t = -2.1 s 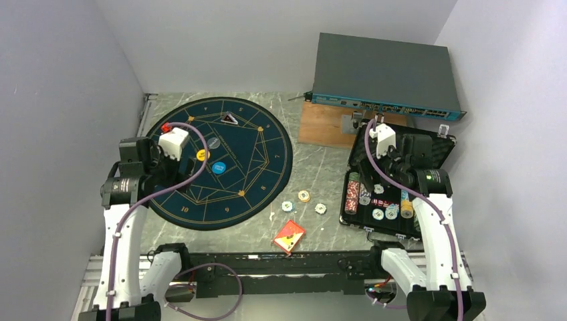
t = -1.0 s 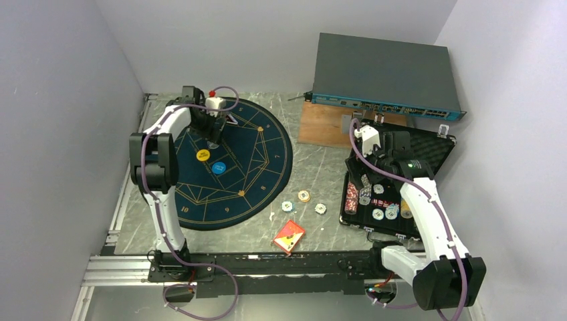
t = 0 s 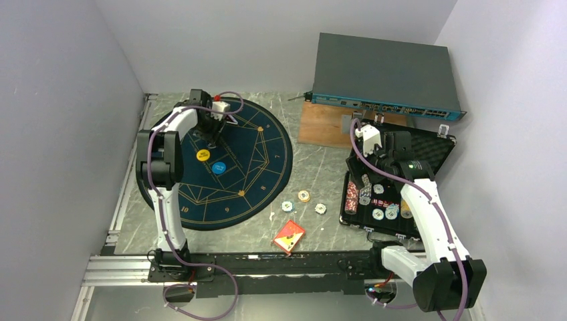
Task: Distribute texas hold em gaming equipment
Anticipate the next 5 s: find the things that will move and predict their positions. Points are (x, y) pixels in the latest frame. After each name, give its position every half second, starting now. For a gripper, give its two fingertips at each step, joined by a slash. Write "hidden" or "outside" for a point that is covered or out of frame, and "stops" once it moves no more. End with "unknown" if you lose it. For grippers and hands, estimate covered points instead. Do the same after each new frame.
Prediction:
clear round dealer button: (213, 144) hidden hidden (260, 159) stops
blue small blind button: (219, 168) (219, 168) (219, 168) (219, 168) (219, 168) (219, 168) (218, 168) (212, 171) (200, 180) (187, 190) (188, 189)
robot's left gripper: (209, 141)/(218, 145) (227, 150)/(235, 156) (251, 151)/(259, 158) (255, 153)/(265, 163) (232, 145)/(246, 157) (214, 157)/(228, 166) (215, 162)/(225, 169) (211, 169)/(219, 175) (188, 184)/(197, 190) (183, 183)/(201, 194) (185, 154)/(202, 163)

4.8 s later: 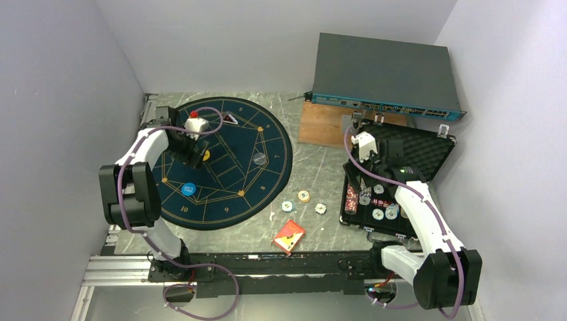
yellow big blind button: (203, 155) hidden (203, 155) (203, 153) (187, 139) (182, 136) (182, 137) (182, 137) hidden hidden hidden
robot's left gripper: (183, 158)/(201, 168) (194, 156)/(210, 164) (197, 154)/(210, 161) (199, 152)/(208, 157) (180, 137)/(190, 140) (178, 136)/(187, 140) (174, 134)/(193, 140) (195, 134)/(213, 143) (198, 145)/(216, 151) stops
robot's right gripper: (350, 183)/(372, 171) (350, 184)/(371, 171) (350, 184)/(371, 171) (350, 184)/(371, 172) (350, 185)/(371, 172) (350, 185)/(371, 173) (349, 185)/(370, 173) (336, 200)/(350, 181) (320, 214)/(329, 192) (319, 215)/(327, 194) (320, 218)/(326, 202)

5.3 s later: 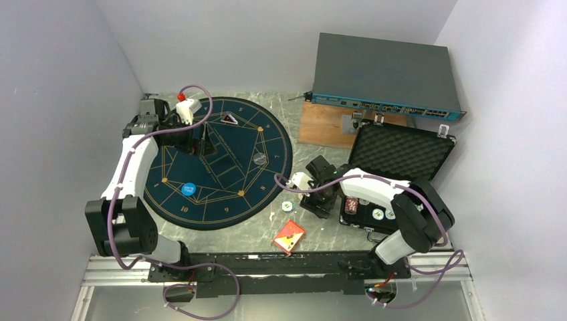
robot's left gripper: (198, 145)/(216, 151) (196, 147)/(214, 151) (193, 148)/(210, 151) (180, 146)/(196, 145) (170, 147)/(185, 144) (166, 148)/(181, 144) (176, 151)/(192, 150) stops
robot's right gripper: (319, 217)/(324, 203) (318, 214)/(321, 205) (313, 205)/(316, 195) (268, 170)/(270, 161) (234, 181)/(235, 172) (237, 186)/(241, 164) (298, 193)/(305, 173) (316, 215)/(323, 198) (317, 216)/(322, 204) (318, 214)/(321, 205) (305, 197)/(308, 188)

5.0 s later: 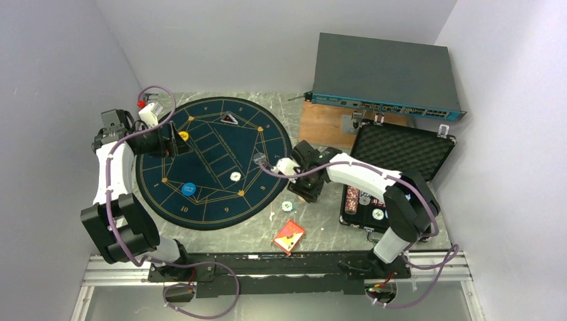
robot's left gripper: (175, 150)/(192, 149) (176, 150)/(192, 148) (191, 160)/(205, 170) (254, 198)/(247, 218) (265, 212)/(256, 224) (263, 216)/(257, 224) (262, 213)/(256, 220) (263, 178)/(261, 182) (259, 178)/(249, 197) (260, 194)/(251, 213) (257, 203)/(252, 214)
robot's right gripper: (308, 201)/(312, 192) (273, 174)/(274, 170) (288, 176)/(294, 163) (325, 184)/(336, 171) (331, 183)/(343, 171) stops

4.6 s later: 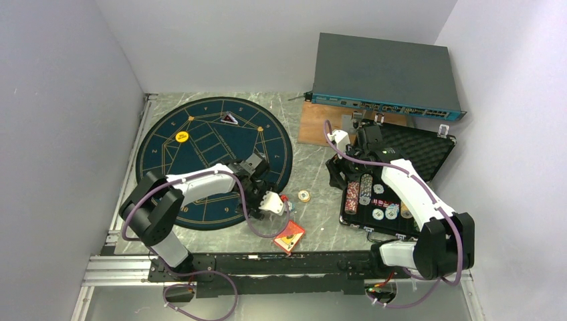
robot's left gripper: (261, 196)/(252, 215) (257, 203)/(252, 214) (260, 188)/(257, 197) (273, 156)/(272, 164) (276, 146)/(276, 154) (270, 139)/(270, 158) (239, 152)/(245, 173) (235, 163)/(241, 180) (236, 171)/(239, 181) (231, 169)/(234, 177) (224, 168)/(230, 181)

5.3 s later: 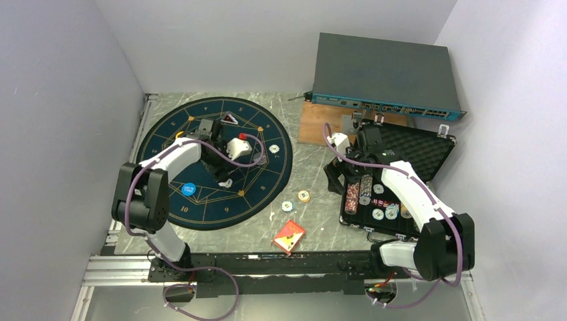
robot's left gripper: (220, 166)/(227, 180) (220, 171)/(226, 187) (218, 176)/(222, 185) (214, 175)/(218, 185) (204, 180)/(206, 183) (195, 181)/(202, 194) (208, 179)/(215, 192) (210, 177)/(215, 188) (210, 178)/(214, 185) (201, 190)/(206, 202) (209, 173)/(217, 189)

